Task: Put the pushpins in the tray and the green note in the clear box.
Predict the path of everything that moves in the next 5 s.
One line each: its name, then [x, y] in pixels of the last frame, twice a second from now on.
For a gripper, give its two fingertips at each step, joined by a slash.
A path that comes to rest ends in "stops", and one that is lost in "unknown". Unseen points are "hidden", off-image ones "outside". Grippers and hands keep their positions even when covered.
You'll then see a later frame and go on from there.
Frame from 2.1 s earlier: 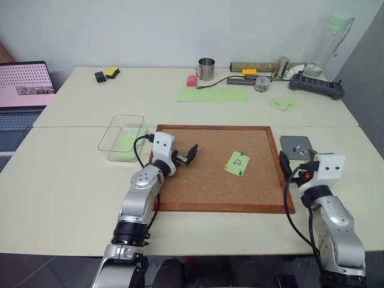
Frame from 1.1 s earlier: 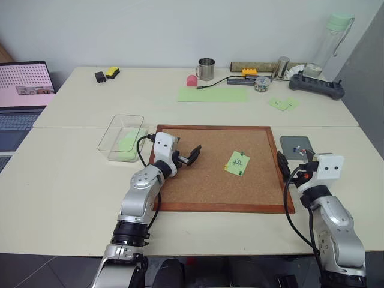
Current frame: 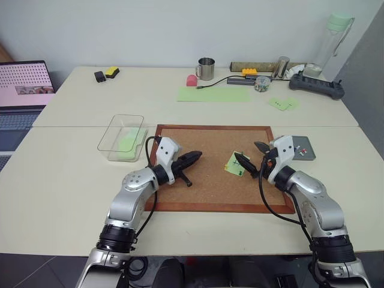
dark teal pushpin: [242, 154] [242, 154] [242, 154] hidden hidden hidden hidden hidden hidden hidden [293, 152]
left gripper: [200, 152]/[202, 153] [203, 160]/[204, 162] stops
right gripper: [234, 153]/[254, 142] [229, 157]/[248, 147] [228, 156]/[244, 148] [232, 153]/[240, 149] [236, 146]/[239, 145] [252, 137]/[255, 136] [281, 134]/[284, 133] [295, 141]/[299, 140] [282, 142]/[294, 140] [238, 166]/[246, 159] [232, 174]/[238, 167]

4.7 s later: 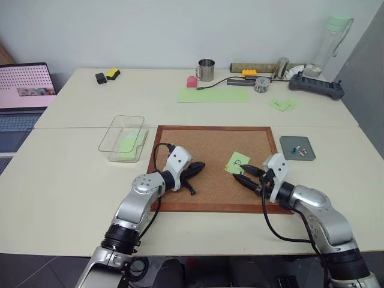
green paper note: [237, 163] [237, 163] [237, 163] [235, 162] [235, 162] [235, 162] [235, 162] [235, 162] [238, 158] [245, 147] [248, 143]
green pushpin: [241, 173] [241, 173] hidden hidden hidden hidden [296, 148] stops
right gripper: [232, 174]/[239, 166] [232, 173]/[236, 167] [234, 171]/[236, 168] [243, 153]/[245, 151] [281, 141]/[286, 140] [282, 134]/[292, 132] [242, 152]/[251, 145] [218, 167]/[225, 159] [219, 162]/[226, 156] [228, 150]/[232, 146] [232, 149]/[233, 146]

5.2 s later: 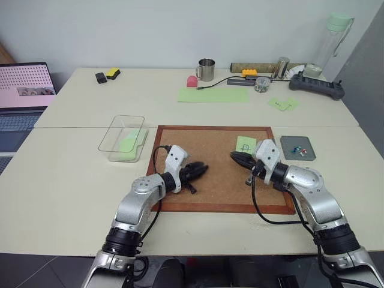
green paper note: [245, 146] [236, 154] [226, 151] [224, 150] [224, 149] [215, 149] [222, 152] [232, 155] [236, 159] stops
left gripper: [204, 163]/[209, 166] [214, 156]/[224, 158] [217, 152]/[229, 154] [215, 151]/[227, 152] [223, 151]/[226, 152] [215, 149]/[218, 150] [222, 151]/[225, 153] [231, 155]/[234, 156] [235, 158]/[237, 160] stops
right gripper: [230, 155]/[231, 152] [223, 170]/[223, 167] [213, 169]/[214, 166] [211, 169]/[211, 166] [211, 169]/[211, 165] [214, 160]/[215, 157] [242, 152]/[244, 150] [276, 144]/[278, 142] [295, 138]/[297, 136] [292, 139]/[295, 137] [290, 140]/[293, 138]

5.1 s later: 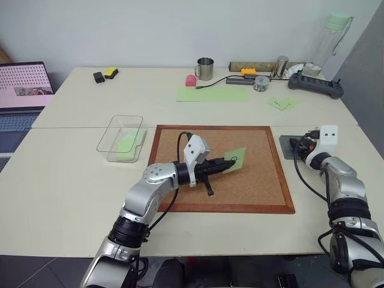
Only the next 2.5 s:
green paper note: [234, 160] [233, 160] [204, 156] [146, 118] [120, 123] [125, 140]
left gripper: [233, 160]/[236, 161] [232, 160]/[235, 161] [203, 155]/[205, 157] [146, 119]/[148, 119] [116, 121]/[122, 121] [112, 122]/[133, 123]
right gripper: [289, 140]/[292, 139] [292, 134]/[304, 133] [284, 125]/[294, 121] [252, 137]/[260, 126] [241, 134]/[247, 123] [239, 136]/[247, 124]

